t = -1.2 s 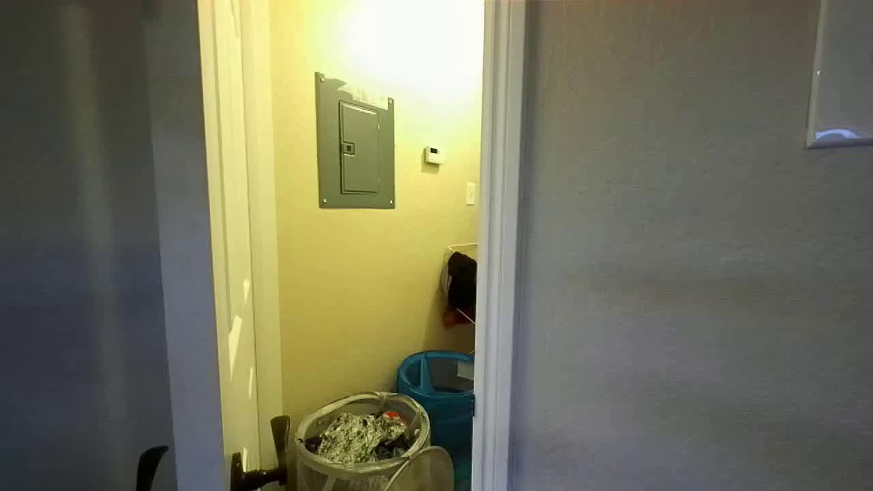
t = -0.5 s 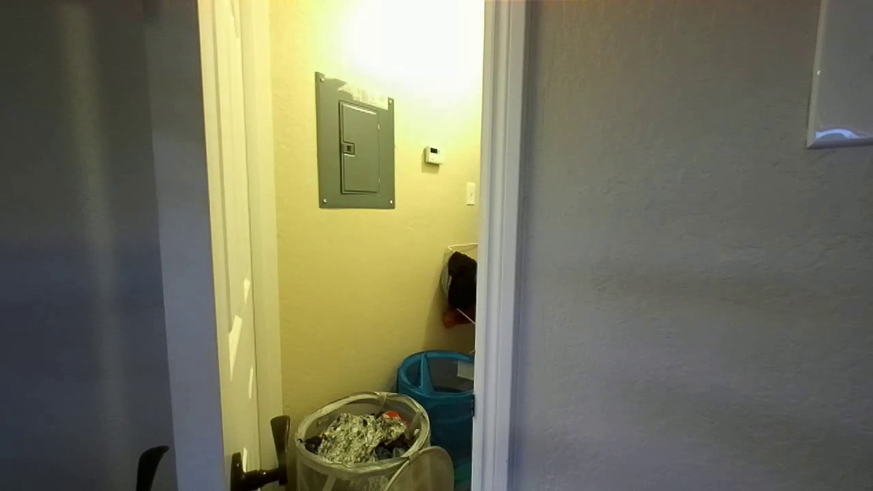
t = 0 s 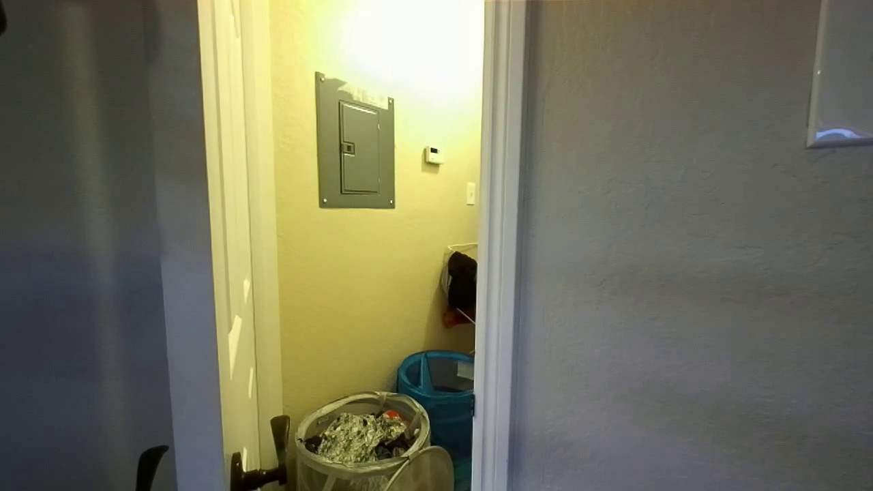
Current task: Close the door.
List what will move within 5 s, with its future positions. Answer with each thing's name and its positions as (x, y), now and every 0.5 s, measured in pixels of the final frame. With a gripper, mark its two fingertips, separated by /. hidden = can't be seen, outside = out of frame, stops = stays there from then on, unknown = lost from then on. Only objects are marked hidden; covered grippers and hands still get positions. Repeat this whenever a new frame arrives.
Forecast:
white panel door: (206, 245) (206, 245) (206, 245) (206, 245) (217, 245) (254, 245) (287, 245) (306, 245) (320, 245) (329, 245) (339, 245)
gripper: outside (29, 224)/(44, 233) (78, 209)/(84, 211) (133, 181)/(132, 181) (175, 173)/(174, 173) (229, 195)/(228, 194) (281, 220)/(279, 219) (301, 216)/(299, 215) (322, 206)/(320, 205) (356, 205)/(354, 204) (383, 207)/(381, 206)

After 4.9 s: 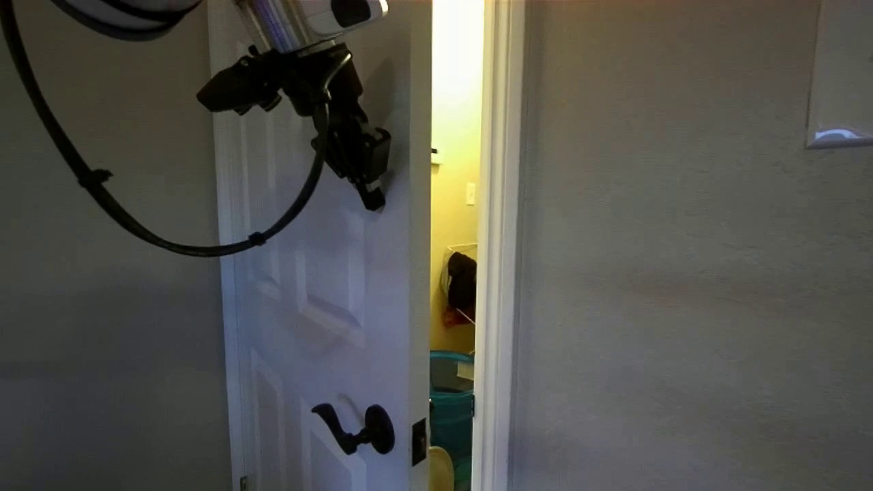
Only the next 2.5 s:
white panel door: (337, 245) (347, 245) (353, 245) stops
gripper: (380, 206)/(377, 206) (403, 218)/(400, 217) (421, 223)/(418, 223) (436, 226)/(433, 225) (442, 225)/(439, 225) (432, 233)/(430, 232)

